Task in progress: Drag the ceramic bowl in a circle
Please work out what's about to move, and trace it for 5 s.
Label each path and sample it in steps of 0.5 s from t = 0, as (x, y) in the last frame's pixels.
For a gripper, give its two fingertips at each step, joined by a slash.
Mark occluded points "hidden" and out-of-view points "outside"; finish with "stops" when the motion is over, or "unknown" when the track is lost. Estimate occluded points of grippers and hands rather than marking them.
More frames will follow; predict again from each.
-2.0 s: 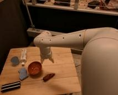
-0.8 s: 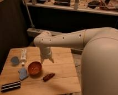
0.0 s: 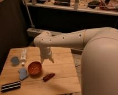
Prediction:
red-brown ceramic bowl: (35, 68) (35, 68) (35, 68) (35, 68) (35, 68) (35, 68) (35, 69) (35, 70) (32, 66) (33, 59) (42, 55)
robot's right gripper: (42, 62)/(53, 61) (42, 62)/(53, 61) (39, 63)/(50, 60) (35, 66)/(45, 61) (35, 69)/(44, 63) (37, 68)/(46, 63) (39, 67)/(43, 65) (40, 66)/(40, 66) (37, 63)/(37, 62) (37, 56)/(37, 56) (48, 53)/(48, 52)

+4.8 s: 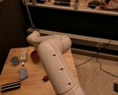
red-brown ceramic bowl: (37, 55) (50, 55) (46, 62) (41, 69) (33, 72) (30, 67) (34, 61) (43, 56) (50, 57) (52, 63) (49, 71)
dark red chili pepper: (49, 77) (49, 77) (47, 80) (45, 84) (44, 85) stops
robot's right gripper: (43, 53)/(43, 53) (55, 55)/(55, 54) (59, 62)/(60, 61) (51, 71)/(51, 70) (36, 68)/(36, 68) (33, 63)/(34, 62) (38, 56)/(38, 56) (47, 50)/(48, 50) (57, 53)/(57, 53) (57, 60)/(58, 59) (54, 67)/(55, 66)

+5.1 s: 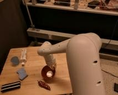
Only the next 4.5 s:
red-brown ceramic bowl: (48, 72) (37, 74) (31, 68) (33, 61) (44, 52) (55, 54) (56, 63) (40, 74) (33, 71) (29, 66)
blue sponge: (22, 74) (22, 74) (19, 74) (18, 74) stops
robot's right gripper: (53, 68)/(54, 67) (41, 70)/(42, 70) (32, 64)/(32, 64) (37, 54)/(38, 54) (48, 49)/(49, 49) (61, 51)/(61, 51) (62, 63)/(63, 63) (45, 71)/(46, 71) (33, 69)/(33, 69) (33, 59)/(34, 58)

